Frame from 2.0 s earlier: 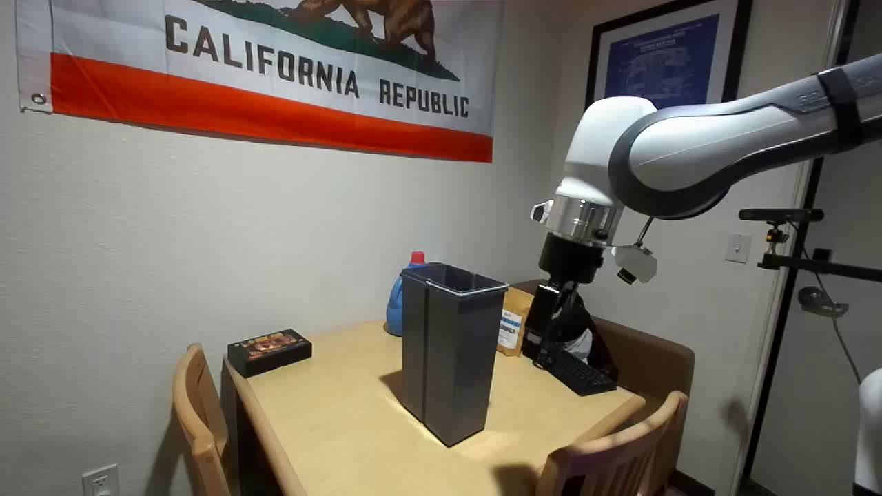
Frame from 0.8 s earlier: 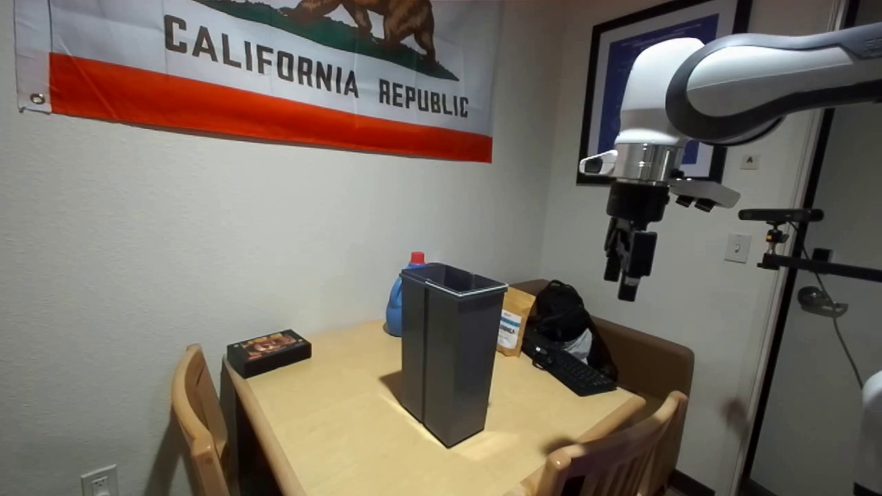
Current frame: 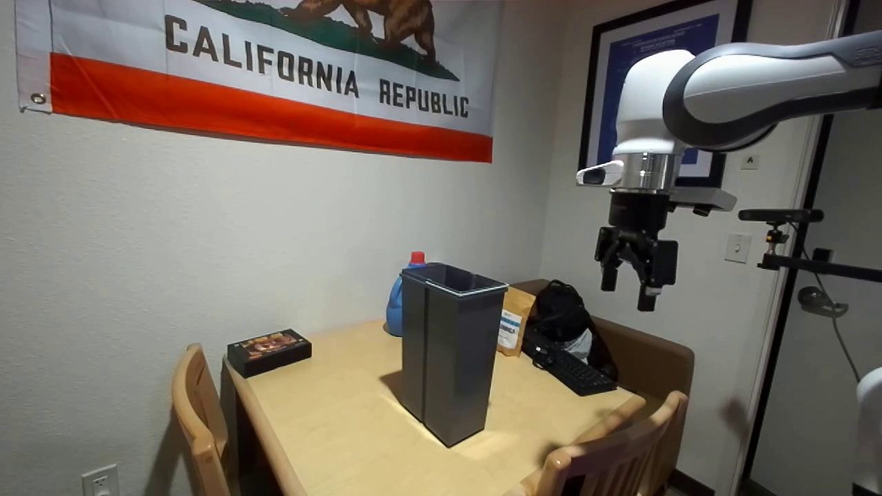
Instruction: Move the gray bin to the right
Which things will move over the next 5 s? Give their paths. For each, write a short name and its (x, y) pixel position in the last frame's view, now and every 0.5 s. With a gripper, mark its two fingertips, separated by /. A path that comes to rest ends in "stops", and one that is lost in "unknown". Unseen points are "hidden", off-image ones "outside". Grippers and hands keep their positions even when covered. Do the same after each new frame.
gripper: (606, 290)/(640, 309) (613, 293)/(664, 306) (610, 291)/(660, 303) (569, 240)/(608, 258) (528, 210)/(564, 225) (497, 210)/(529, 218) (479, 243)/(507, 248) (470, 270)/(499, 272) (480, 281)/(509, 285) (473, 283)/(501, 293) (476, 290)/(499, 300)

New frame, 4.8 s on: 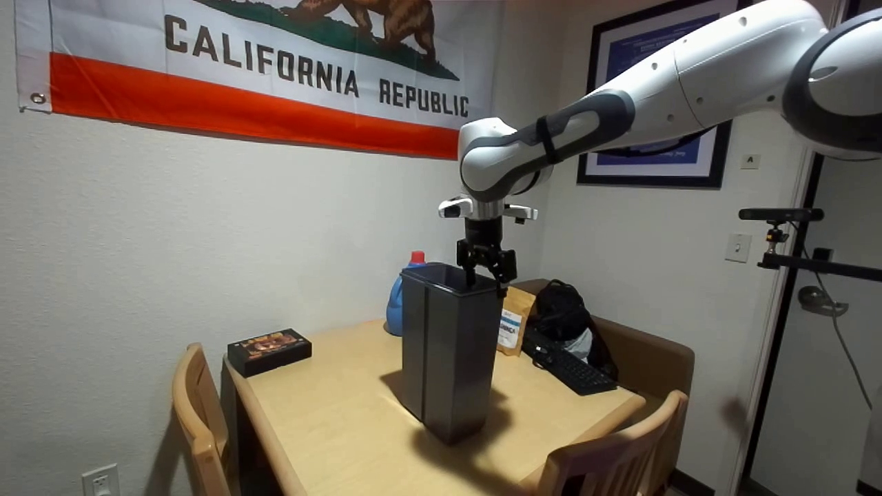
gray plastic bin: (451, 353) (451, 353) (455, 350) (465, 347) (495, 344) (513, 336) (532, 328) (549, 321) (555, 323) (556, 321) (541, 305)
gripper: (471, 286)/(500, 297) (483, 295)/(497, 301) (494, 297)/(497, 299) (507, 297)/(509, 298) (526, 279)/(528, 280) (557, 250)/(560, 252) (568, 256)/(570, 258) (575, 259)/(578, 261) (583, 261)/(585, 263) (583, 264)/(585, 265) (565, 253)/(567, 255)

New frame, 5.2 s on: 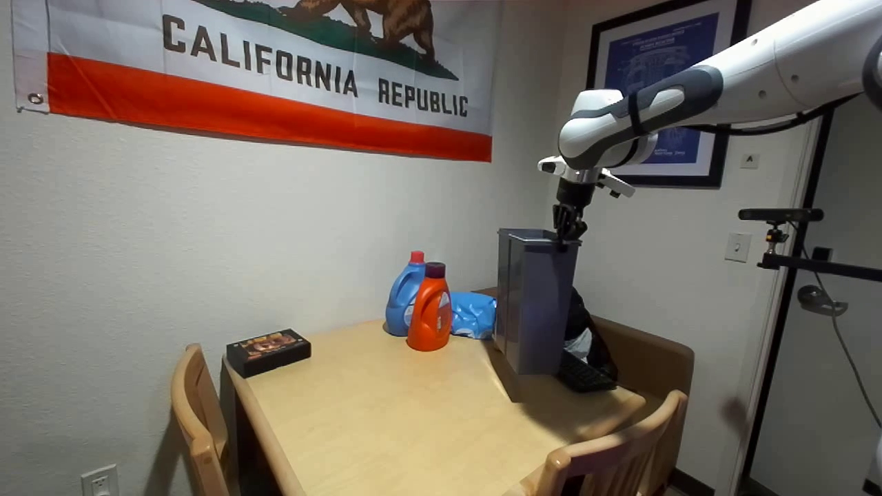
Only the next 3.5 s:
gray plastic bin: (535, 299) (538, 324) (535, 330) (528, 326) (525, 319) stops
gripper: (560, 249)/(562, 251) (563, 273)/(565, 274) (553, 281)/(555, 283) (549, 276)/(550, 278) (542, 278)/(542, 280) (540, 276)/(541, 278) (539, 244)/(542, 257) (545, 211)/(551, 232)

